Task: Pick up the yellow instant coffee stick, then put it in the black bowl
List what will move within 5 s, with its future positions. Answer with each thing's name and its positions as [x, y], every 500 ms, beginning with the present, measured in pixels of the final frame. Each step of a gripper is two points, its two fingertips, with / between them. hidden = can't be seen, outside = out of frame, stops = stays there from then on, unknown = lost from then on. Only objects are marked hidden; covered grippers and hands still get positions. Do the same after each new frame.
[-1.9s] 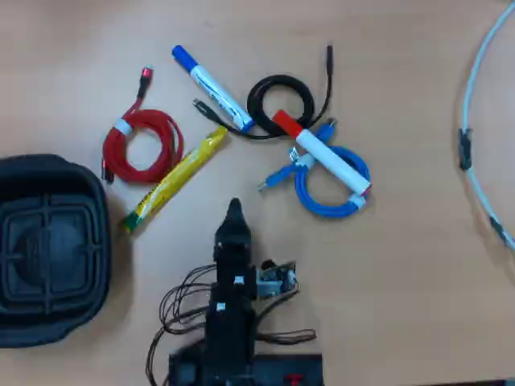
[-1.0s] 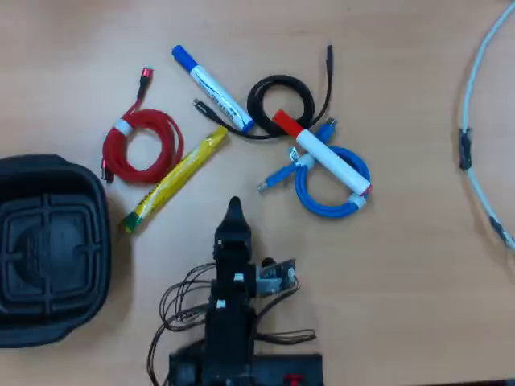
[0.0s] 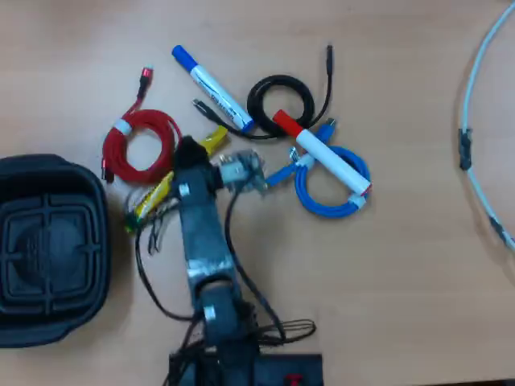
coiled red cable: [142, 140] [142, 140] [142, 140] [142, 140] [142, 140] [142, 140] [142, 140] [149, 146] stops
gripper: [182, 143]/[196, 189] [155, 136]/[186, 174] [161, 142]/[192, 178] [177, 151]/[200, 186] [174, 139]/[197, 174] [177, 152]/[199, 184] [178, 153]/[199, 184] [198, 183]/[199, 185] [199, 184]/[200, 186] [188, 177]/[189, 179] [185, 174]/[186, 177]

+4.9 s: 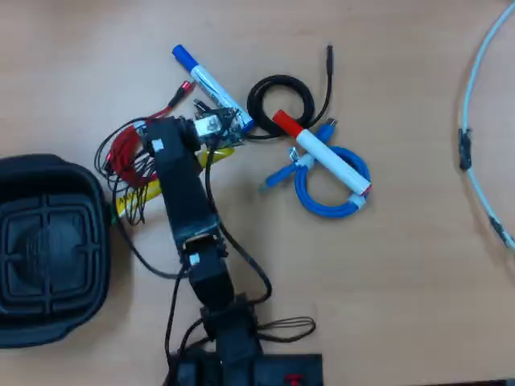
yellow instant coffee stick: [170, 179] [165, 188] hidden hidden hidden [125, 229] [99, 236] [66, 246] [34, 255] [36, 253] [39, 253]
gripper: [186, 174]/[187, 177] [173, 175]/[175, 177] [174, 186]/[175, 188] [211, 184]/[212, 186] [200, 195]/[201, 197] [136, 225]/[138, 226] [63, 229]/[65, 230] [12, 237]/[14, 238] [10, 250]/[11, 250] [21, 246]/[21, 246] [22, 240]/[33, 245]

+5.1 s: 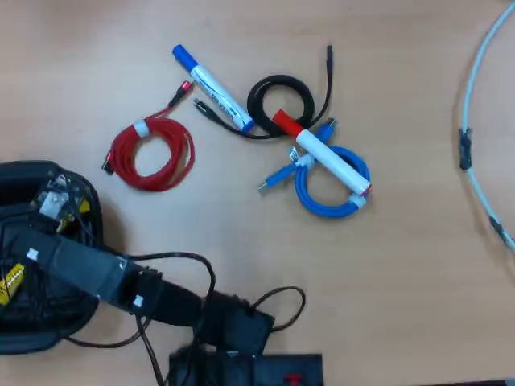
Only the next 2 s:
gripper: [18, 238]/[37, 247] [19, 229]/[49, 244] [125, 173]/[148, 194] [195, 198]/[208, 221] [227, 213]/[229, 238]

